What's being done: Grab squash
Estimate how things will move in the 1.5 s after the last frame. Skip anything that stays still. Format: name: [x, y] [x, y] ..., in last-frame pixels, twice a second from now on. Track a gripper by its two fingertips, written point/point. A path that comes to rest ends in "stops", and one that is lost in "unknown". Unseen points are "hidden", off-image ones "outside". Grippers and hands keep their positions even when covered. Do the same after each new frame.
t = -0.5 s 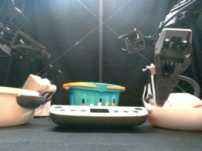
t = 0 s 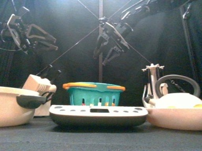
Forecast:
left gripper: [56, 40]/[57, 49] [52, 44]/[52, 51] [52, 46]/[52, 53] [51, 48]/[51, 54]
right gripper: [95, 58]/[104, 64] [91, 88]/[99, 90] [87, 96]/[97, 98] [84, 105]/[94, 107]

